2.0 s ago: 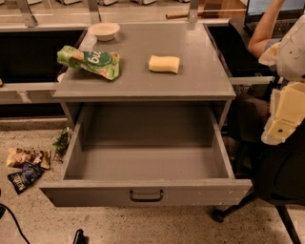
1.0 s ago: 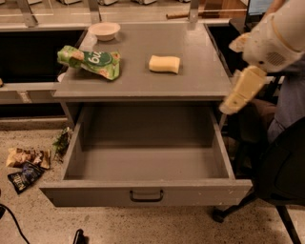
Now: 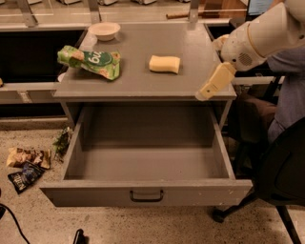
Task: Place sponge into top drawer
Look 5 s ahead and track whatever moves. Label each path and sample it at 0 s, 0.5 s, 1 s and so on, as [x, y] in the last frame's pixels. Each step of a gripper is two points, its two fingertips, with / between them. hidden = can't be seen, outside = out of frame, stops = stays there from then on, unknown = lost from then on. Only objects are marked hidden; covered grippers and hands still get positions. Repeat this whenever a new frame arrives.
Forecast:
yellow sponge: [164, 64] [164, 64] [164, 64] [164, 64] [164, 64] [164, 64] [164, 64] [164, 63] [164, 59] [163, 53] [151, 58]
robot gripper: [200, 97]/[212, 44] [183, 86]/[200, 40] [168, 81]/[187, 39] [164, 80]/[182, 41] [160, 78]/[178, 44] [158, 76]/[174, 48] [158, 73]/[171, 53] [160, 70]/[169, 55] [161, 66]/[168, 52] [160, 61]/[169, 45] [149, 67]/[158, 48]

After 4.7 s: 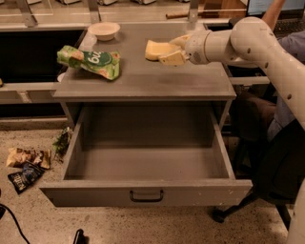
yellow sponge: [163, 51] [145, 61] [128, 71] [115, 78] [106, 86] [92, 100] [81, 115] [73, 127] [70, 134] [73, 138] [81, 141]
robot gripper: [160, 60]/[169, 43] [144, 70]/[152, 50] [128, 81]/[134, 58] [116, 87]/[122, 63] [107, 96]/[112, 71] [91, 110]/[98, 86] [80, 124]/[87, 102] [72, 136]/[79, 115] [68, 142]/[76, 122] [72, 146]/[80, 127] [80, 148]/[87, 131]

